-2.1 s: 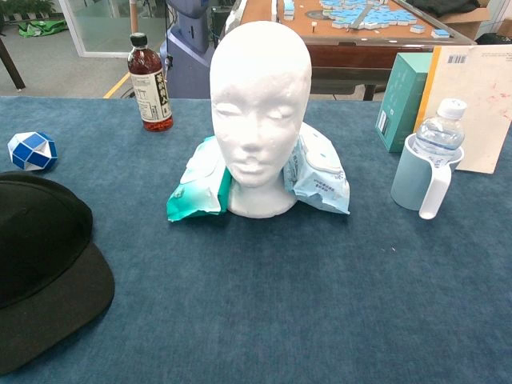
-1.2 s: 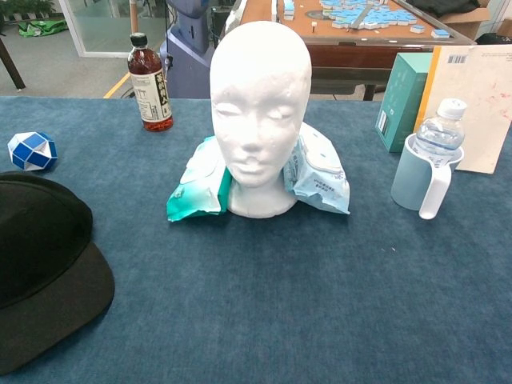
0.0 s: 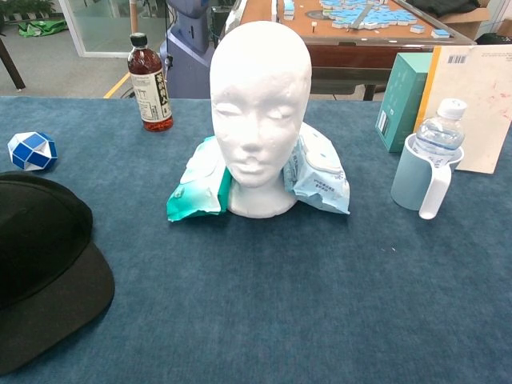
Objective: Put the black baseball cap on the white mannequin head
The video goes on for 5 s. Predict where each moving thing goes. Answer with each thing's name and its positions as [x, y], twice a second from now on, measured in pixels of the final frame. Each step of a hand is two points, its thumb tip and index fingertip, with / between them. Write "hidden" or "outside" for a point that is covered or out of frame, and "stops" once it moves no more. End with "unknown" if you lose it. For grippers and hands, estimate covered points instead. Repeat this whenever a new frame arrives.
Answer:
black baseball cap: [32, 264] [28, 235] [26, 210] [24, 211] [24, 211] [24, 211] [24, 211] [24, 211] [24, 206] [22, 192] [22, 177]
five-fingered robot hand: outside outside outside outside outside outside [7, 307]/[1, 277] [21, 300]/[7, 274] [19, 288]/[7, 262] [8, 266]/[0, 240] [10, 240]/[2, 212]

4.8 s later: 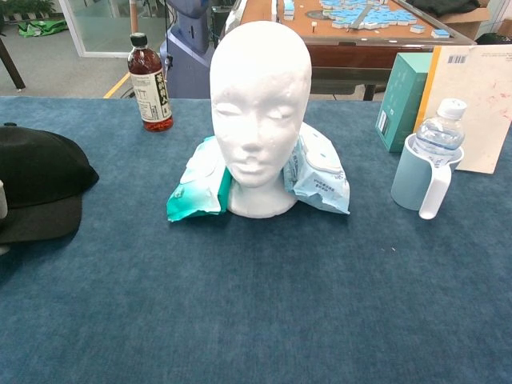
black baseball cap: [22, 181] [22, 172] [22, 169] [14, 154] [11, 141] [28, 74] [66, 22] [149, 6] [238, 2] [295, 16] [273, 40]
five-fingered robot hand: [8, 249]/[2, 215] [12, 227]/[3, 207] [11, 218]/[6, 198] [6, 196]/[0, 185] outside outside outside outside [219, 11]/[225, 7] [290, 62]/[282, 42] [266, 94]/[258, 77]

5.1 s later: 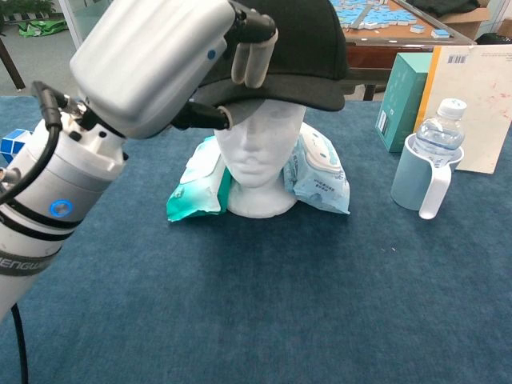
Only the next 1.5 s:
black baseball cap: [268, 45] [254, 83] stops
five-fingered robot hand: [261, 101]/[253, 84] [208, 150]/[205, 130] [147, 161]/[181, 60] outside

